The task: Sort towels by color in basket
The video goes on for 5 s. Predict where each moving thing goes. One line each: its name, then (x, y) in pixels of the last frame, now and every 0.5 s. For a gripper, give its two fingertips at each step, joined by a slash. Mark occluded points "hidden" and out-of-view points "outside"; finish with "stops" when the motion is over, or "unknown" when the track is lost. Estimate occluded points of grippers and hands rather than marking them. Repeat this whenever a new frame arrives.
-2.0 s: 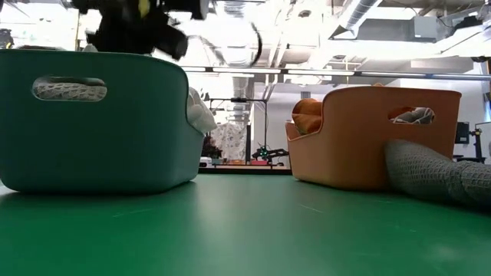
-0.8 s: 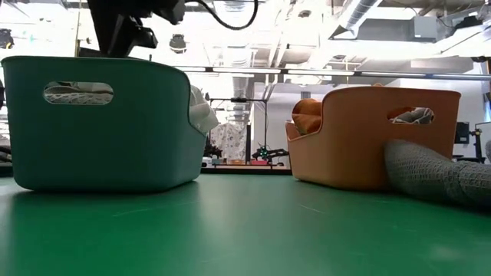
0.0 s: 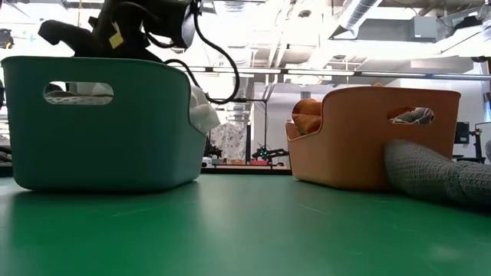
dark gray waffle towel: (448, 176) (448, 176) (448, 176) (448, 176) (448, 176) (448, 176) (448, 176) (448, 175) (447, 157) (427, 85) (351, 49)
robot's left gripper: (90, 117)/(81, 112) (85, 142)/(76, 139) (91, 87)/(82, 80) (179, 46)/(175, 40) outside outside outside outside outside outside outside
robot's right gripper: outside outside outside outside/(357, 9) outside/(455, 4) outside outside outside outside outside outside

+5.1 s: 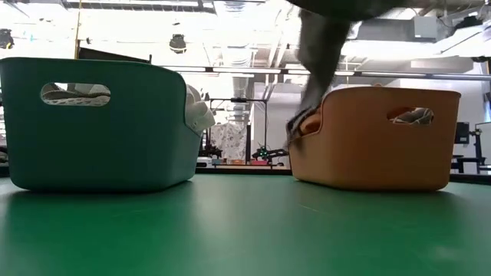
dark gray waffle towel: (334, 42) (393, 64) (388, 84) (383, 104) (381, 116) (377, 114) (376, 114) (375, 113) (375, 110) (374, 106) (343, 77)
robot's right gripper: outside outside outside (355, 93)/(355, 93) (362, 158)/(366, 158) (356, 118)/(371, 122) (356, 61)/(372, 73) (290, 63)/(300, 76) (296, 112)/(300, 114) (309, 86)/(309, 86) outside

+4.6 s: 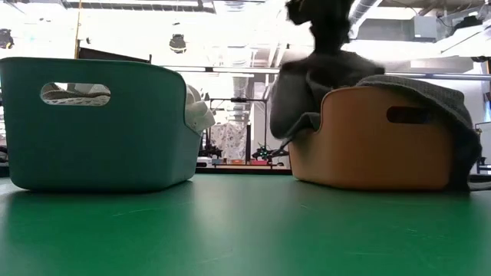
dark gray waffle towel: (374, 105) (335, 70) (316, 41) (384, 32) (319, 62) (340, 63) (365, 64) (385, 69) (382, 89) (374, 104) (380, 102)
robot's right gripper: (318, 71)/(318, 71) outside outside outside outside outside outside (329, 10)/(330, 11) (349, 71)/(350, 71) (361, 146)/(362, 146) (369, 148)/(372, 150)

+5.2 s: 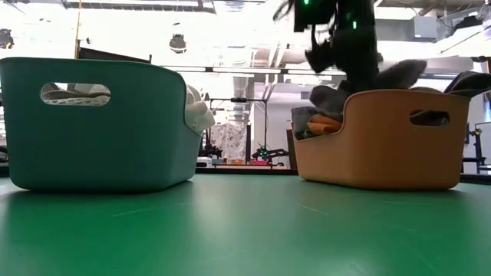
orange basket: (382, 140) (382, 140) (387, 139) (392, 139) (394, 139) (394, 139) (392, 139) stops
dark gray waffle towel: (388, 98) (388, 97) (392, 103) (395, 102) (396, 99) (396, 105) (395, 106) stops
robot's right gripper: (361, 107)/(365, 114) (336, 52)/(345, 60) (360, 149)/(367, 146) (367, 108)/(373, 110) (409, 57)/(402, 70) (404, 168)/(398, 166) (390, 130)/(387, 131) (392, 81)/(395, 86) (361, 69)/(368, 72) (355, 70)/(362, 73) (353, 69)/(360, 73)

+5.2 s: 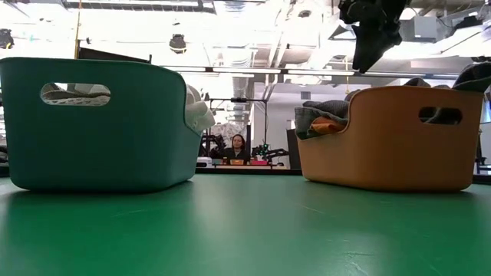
robot's left gripper: outside outside outside outside outside (186, 18)/(192, 9) (172, 5)/outside (157, 9)/(161, 2) (153, 6)/outside stops
robot's right gripper: (353, 69)/(360, 73) (353, 69)/(360, 73) (353, 69)/(360, 73) (353, 69)/(360, 73) (351, 69)/(357, 72) (363, 86)/(372, 85) (379, 115)/(389, 114) (381, 150)/(392, 149) (355, 154)/(367, 154) (340, 169)/(352, 170) (343, 176)/(345, 177)

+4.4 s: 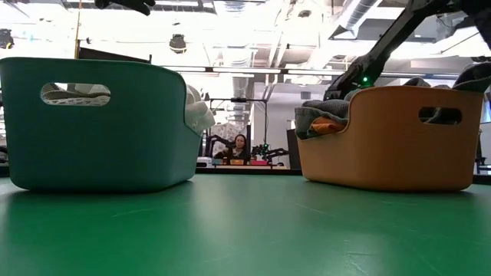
rust orange towel: hidden hidden hidden (332, 82) (399, 28) (428, 52) (408, 79) (389, 102) (403, 101) (414, 99) (414, 98)
robot's left gripper: (152, 6)/outside (152, 6)/outside (153, 6)/outside outside outside outside outside outside outside stops
robot's right gripper: (341, 165)/(353, 166) (341, 177)/(348, 177) (331, 141)/(331, 141) (328, 21)/(328, 21) outside (387, 11)/(387, 12) (352, 106)/(353, 106) (349, 169)/(349, 169) (334, 105)/(335, 110) (399, 69)/(397, 79) (440, 111)/(440, 115)

